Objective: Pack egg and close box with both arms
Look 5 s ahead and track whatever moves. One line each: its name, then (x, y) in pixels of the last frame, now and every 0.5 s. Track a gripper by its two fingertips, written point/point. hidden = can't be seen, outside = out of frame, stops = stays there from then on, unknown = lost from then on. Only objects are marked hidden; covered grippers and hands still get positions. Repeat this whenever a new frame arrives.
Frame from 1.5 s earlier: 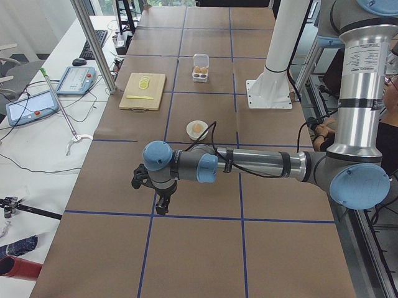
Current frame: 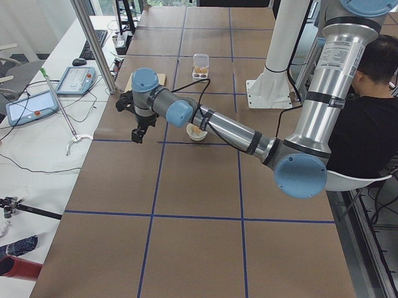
robot's left gripper: (142, 141)/(153, 126) (174, 131)/(178, 115) (194, 129)/(194, 116) (197, 130)/(196, 118) (195, 131)/(194, 120) (195, 133)/(195, 123) (197, 133)/(197, 123) (199, 136)/(198, 125) stops

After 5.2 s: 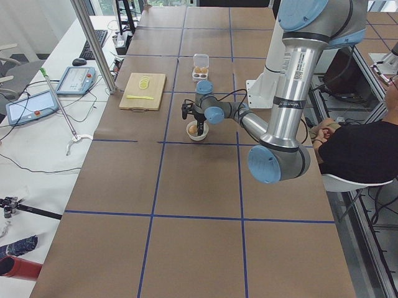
brown egg: (193, 130) (192, 130) (191, 130) (191, 130) (189, 129) (187, 129) (185, 129) (182, 130) (180, 129) (181, 121) (185, 105)
white bowl: (197, 130) (197, 130) (196, 130) (195, 130) (194, 129) (192, 129) (190, 129) (189, 130) (186, 129) stops
robot's left gripper: (199, 136)/(199, 127) (198, 134)/(198, 125) (198, 135)/(197, 127) (195, 136)/(195, 129) (195, 131)/(195, 129) (193, 134)/(193, 126) (188, 136)/(188, 127) (184, 136)/(184, 127) (183, 136)/(182, 128) (181, 134)/(180, 126) (184, 128)/(184, 120)

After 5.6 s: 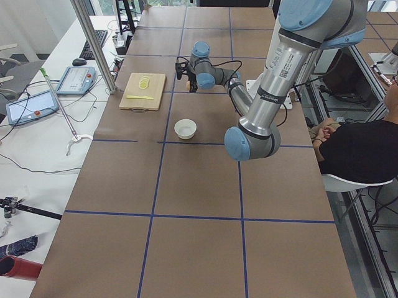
brown egg: (189, 86) (192, 82) (195, 77) (198, 72) hidden hidden (197, 74) hidden hidden (197, 74) (197, 74)
robot's left gripper: (192, 91)/(191, 82) (204, 74)/(203, 65) (203, 73)/(201, 65) (202, 75)/(201, 63) (196, 75)/(195, 62) (185, 77)/(185, 63) (165, 83)/(168, 69) (146, 104)/(153, 92) (134, 121)/(144, 110) (136, 138)/(147, 125) (132, 163)/(146, 148)
robot's right gripper: (193, 4)/(194, 0) (192, 4)/(194, 0) (193, 5)/(195, 1) (193, 4)/(194, 1) (190, 7)/(192, 4) (190, 24)/(192, 21) (201, 42)/(201, 41) (206, 58)/(206, 58) (203, 67)/(203, 67) (196, 58)/(197, 57) (188, 34)/(190, 29)

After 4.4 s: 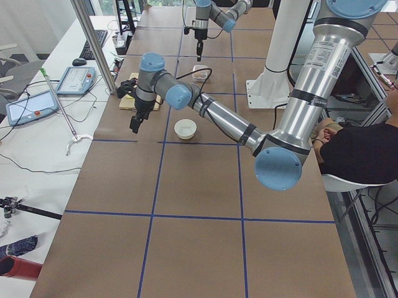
robot's left gripper: (135, 133)/(145, 120) (134, 156)/(146, 142) (133, 178)/(147, 161) (145, 202)/(157, 183) (148, 220)/(160, 200) (166, 225)/(173, 203) (170, 217)/(177, 195) stops
robot's right gripper: (199, 62)/(199, 62) (188, 40)/(190, 36) (193, 14)/(193, 9) (201, 2)/outside (204, 2)/outside (204, 3)/outside (204, 3)/outside (205, 3)/outside (203, 4)/outside stops

